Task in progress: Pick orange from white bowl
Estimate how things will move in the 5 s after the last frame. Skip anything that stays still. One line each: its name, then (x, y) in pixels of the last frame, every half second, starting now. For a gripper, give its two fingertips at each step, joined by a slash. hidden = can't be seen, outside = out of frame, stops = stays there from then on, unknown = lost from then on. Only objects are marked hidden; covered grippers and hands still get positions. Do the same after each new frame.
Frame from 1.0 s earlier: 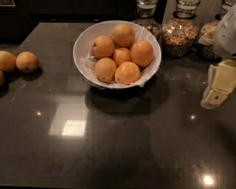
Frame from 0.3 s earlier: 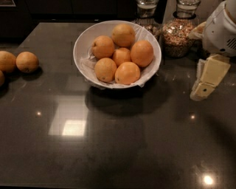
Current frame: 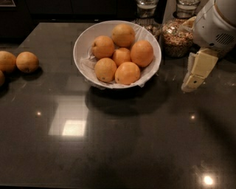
robot gripper: (186, 90)/(180, 29) (180, 85)/(173, 26) (173, 79)/(167, 22) (168, 75)/(162, 20) (162, 70)/(157, 18) (158, 70)/(151, 21) (155, 69)/(147, 23) (151, 68)/(143, 29) (147, 67)/(140, 34) (145, 66)/(138, 38) (143, 67)/(137, 40)

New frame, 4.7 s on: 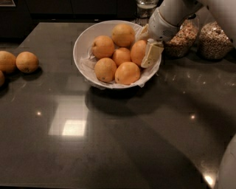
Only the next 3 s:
orange: (142, 54) (142, 54) (142, 54) (142, 54) (142, 52) (141, 49) (142, 47)
robot gripper: (144, 66)/(137, 40) (143, 68)/(136, 41) (142, 67)/(136, 42) (142, 67)/(136, 42) (141, 65)/(136, 40) (142, 63)/(136, 37) (142, 62)/(135, 34)

